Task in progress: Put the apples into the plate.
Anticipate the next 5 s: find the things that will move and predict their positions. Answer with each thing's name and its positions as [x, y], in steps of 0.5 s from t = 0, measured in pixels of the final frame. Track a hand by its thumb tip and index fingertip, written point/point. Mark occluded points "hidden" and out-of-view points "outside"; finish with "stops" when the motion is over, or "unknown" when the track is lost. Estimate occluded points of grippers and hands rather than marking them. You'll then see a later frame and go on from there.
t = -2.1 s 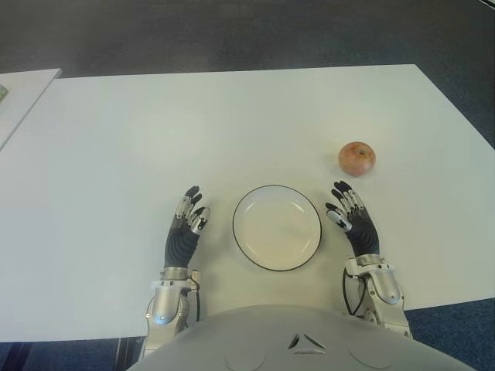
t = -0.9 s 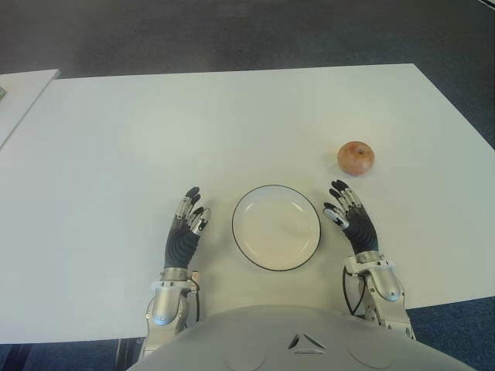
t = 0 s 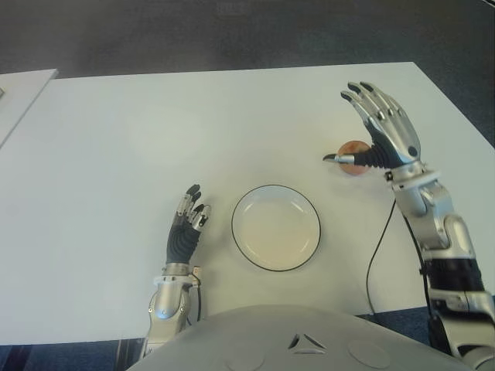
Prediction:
right robot hand: [323, 158]/[341, 94] [328, 131]/[345, 74] [335, 122]/[353, 82] [340, 120]/[358, 86] [345, 125]/[364, 92] [346, 132]/[364, 99] [344, 139]/[362, 105] [343, 145]/[361, 113] [341, 151]/[358, 121] [338, 156]/[354, 128] [333, 158]/[349, 130]

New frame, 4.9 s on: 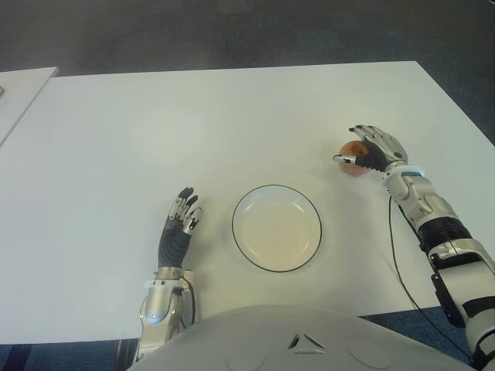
red apple: [357, 158] [357, 158] [357, 158] [357, 159] [357, 160] [356, 160] [356, 157] [355, 153] [354, 148] [342, 139] [311, 151]
right robot hand: [333, 158]/[349, 129] [333, 159]/[350, 132] [333, 158]/[349, 131] [333, 160]/[350, 135] [333, 162]/[351, 139] [333, 162]/[352, 142] [332, 159]/[351, 138] [332, 155]/[351, 134] [331, 151]/[350, 130] [318, 148]/[335, 119] [290, 168]/[302, 133]

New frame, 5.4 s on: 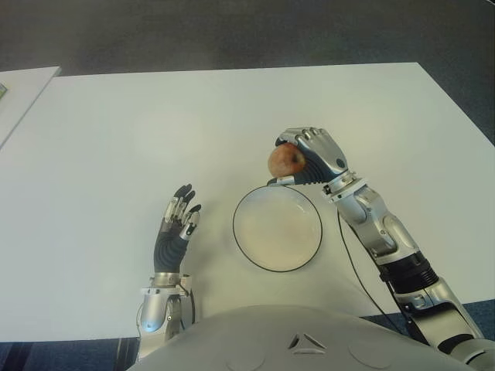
red apple: [287, 161] [271, 186] [271, 198] [272, 206] [277, 211] [277, 213] [278, 218] [282, 227] [284, 225] [287, 226] [290, 226]
right robot hand: [268, 184]/[276, 144] [255, 213]/[259, 169] [256, 226]/[257, 180] [259, 233]/[258, 188] [264, 237]/[263, 194] [265, 240]/[263, 197] [267, 246]/[264, 202] [270, 255]/[266, 211] [269, 254]/[257, 203] [268, 250]/[251, 194] [273, 237]/[258, 185]

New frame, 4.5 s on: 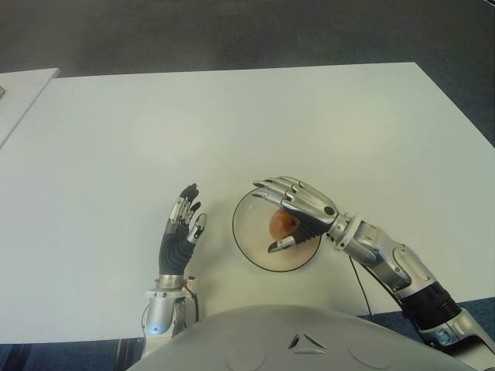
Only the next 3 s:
left robot hand: [205, 214]/[196, 185] [206, 214]/[196, 184] [205, 214]/[196, 185] [206, 215]/[197, 190] [205, 215]/[196, 192] [205, 216]/[195, 193] [202, 219]/[193, 196]
right robot hand: [268, 250]/[251, 194] [273, 237]/[258, 185] [316, 180]/[307, 139] [344, 176]/[336, 149] [348, 193]/[346, 165] [339, 207]/[345, 179] [335, 211]/[343, 182]

